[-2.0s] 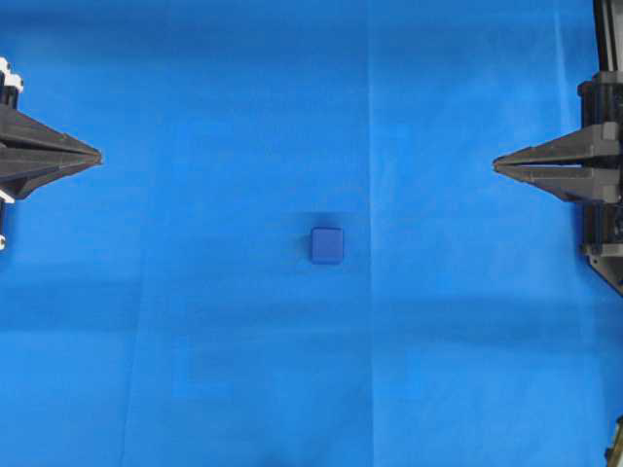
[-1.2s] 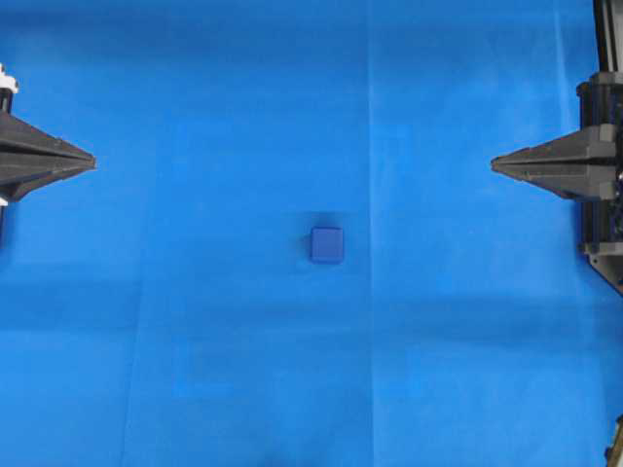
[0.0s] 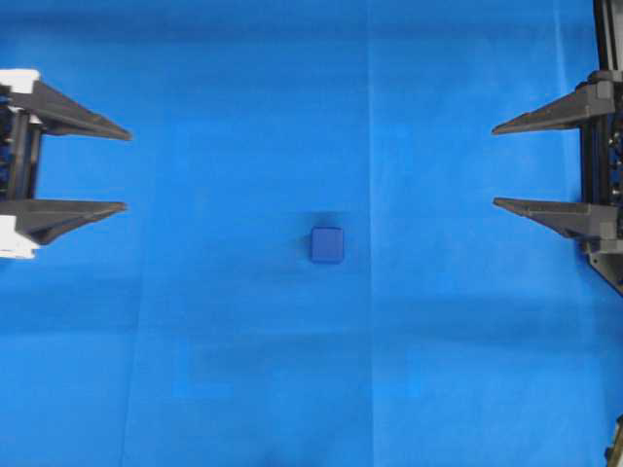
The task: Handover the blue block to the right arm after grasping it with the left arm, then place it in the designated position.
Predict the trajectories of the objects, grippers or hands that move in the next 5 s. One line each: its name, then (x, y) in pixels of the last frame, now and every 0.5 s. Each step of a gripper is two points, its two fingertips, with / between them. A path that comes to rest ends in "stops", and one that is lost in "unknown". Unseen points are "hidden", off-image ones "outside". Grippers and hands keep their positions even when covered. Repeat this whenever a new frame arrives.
left gripper: (130, 136)/(127, 206) (232, 137)/(232, 206) (339, 140)/(341, 208) (359, 150)/(360, 214) (354, 161)/(356, 227) (342, 168)/(344, 233) (339, 169)/(341, 233) (339, 169)/(341, 233) (339, 169)/(341, 233) (338, 183)/(341, 242) (334, 198)/(336, 251)
right gripper: (492, 131)/(493, 201) (491, 131)/(492, 201) (491, 131)/(492, 202) (490, 132)/(492, 202) (489, 133)/(490, 203) (488, 135)/(489, 204) (488, 135)/(489, 204) (487, 134)/(489, 204) (486, 135)/(488, 204) (483, 137)/(485, 205) (480, 139)/(481, 207)

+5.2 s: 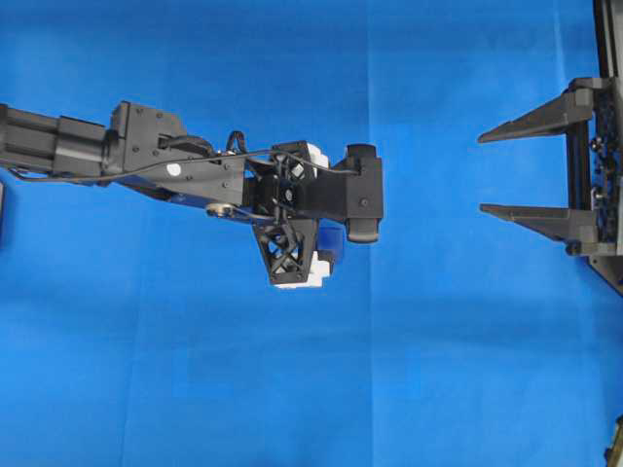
blue block: (327, 245) (327, 244) (326, 242) (323, 231) (319, 219) (320, 212) (322, 206) (325, 200) (319, 196) (292, 188) (261, 185)
left gripper: (332, 204)/(334, 255) (330, 216)/(331, 258) (326, 226)/(327, 259) (324, 212)/(325, 250) (322, 198)/(324, 240) (323, 189)/(325, 234) (325, 182)/(327, 229) (328, 174)/(330, 224) (324, 169)/(327, 222) (299, 160)/(304, 217) (270, 157)/(275, 216)

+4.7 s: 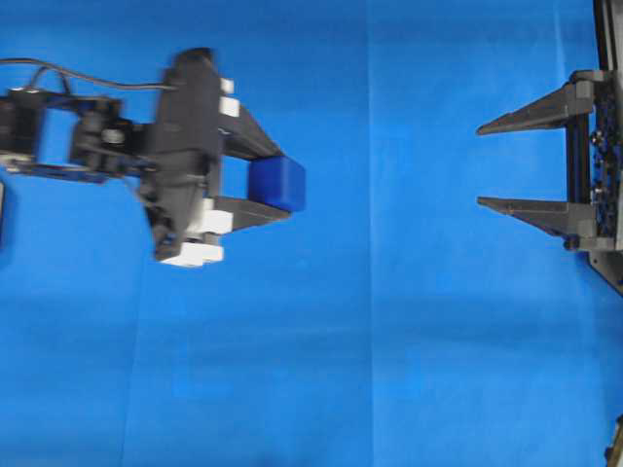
blue block: (276, 184) (251, 185) (225, 186) (214, 187) stops
left gripper: (283, 156)/(290, 214) (261, 158)/(265, 218) (239, 160)/(241, 221) (230, 161)/(231, 223) stops
right gripper: (476, 131)/(477, 200) (474, 131)/(475, 200) (472, 130)/(472, 200) (475, 132)/(470, 196) (481, 151)/(468, 182) (483, 157)/(468, 182) (482, 158)/(467, 183) (481, 159)/(466, 185) (434, 161)/(426, 187) (334, 161)/(341, 187) (238, 165)/(259, 192)

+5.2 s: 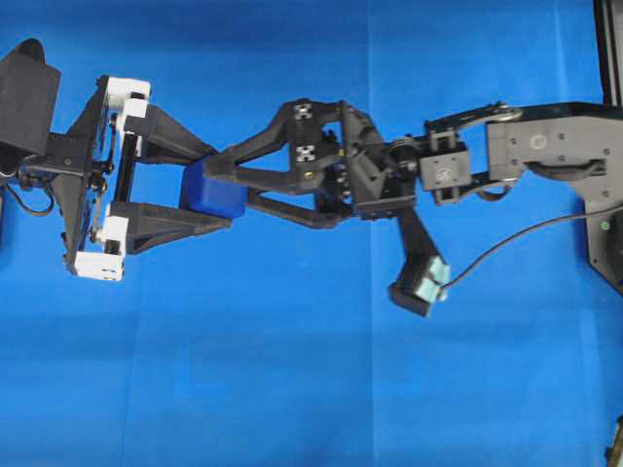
blue block: (214, 187) (214, 188) (219, 190) (224, 191) (250, 191) (356, 171) (399, 163) (405, 163) (410, 161) stops
right gripper: (204, 167)/(230, 196) (187, 174)/(215, 202) (192, 174)/(220, 202) (197, 173)/(225, 202) (224, 170)/(249, 199) (334, 146)/(347, 181) (381, 129)/(392, 184) (388, 127)/(398, 194) (394, 128)/(399, 199) stops

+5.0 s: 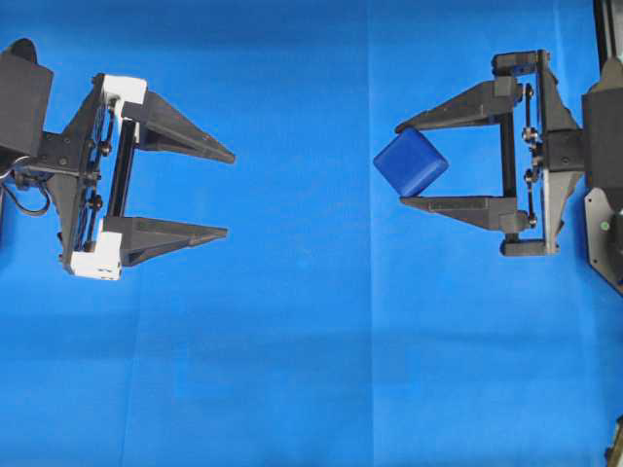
blue block: (411, 162) (411, 162) (411, 162) (418, 169) (428, 177) (429, 188) (398, 208) (368, 226) (340, 243) (325, 252) (322, 253)
right gripper: (395, 129)/(399, 199) (395, 129)/(399, 200) (395, 130)/(399, 200) (404, 138)/(407, 206) (414, 147)/(417, 212) (416, 158)/(418, 221) (388, 179)/(389, 238) (361, 200)/(362, 254) (334, 219)/(336, 269) (320, 229)/(321, 277) (317, 230)/(318, 277)

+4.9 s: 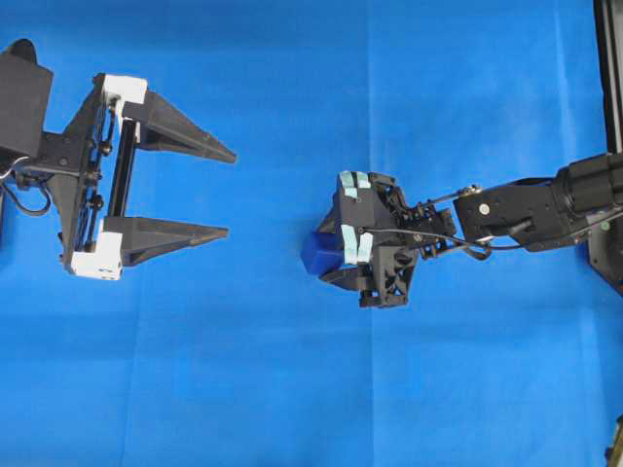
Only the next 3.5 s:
blue block: (322, 253) (322, 252) (346, 245) (351, 243) stops
right gripper: (317, 230)/(318, 277) (316, 230)/(317, 276) (323, 222)/(325, 275) (354, 194)/(354, 253) (392, 159)/(390, 226) (414, 137)/(410, 209) (397, 128)/(397, 204) (390, 131)/(391, 207)

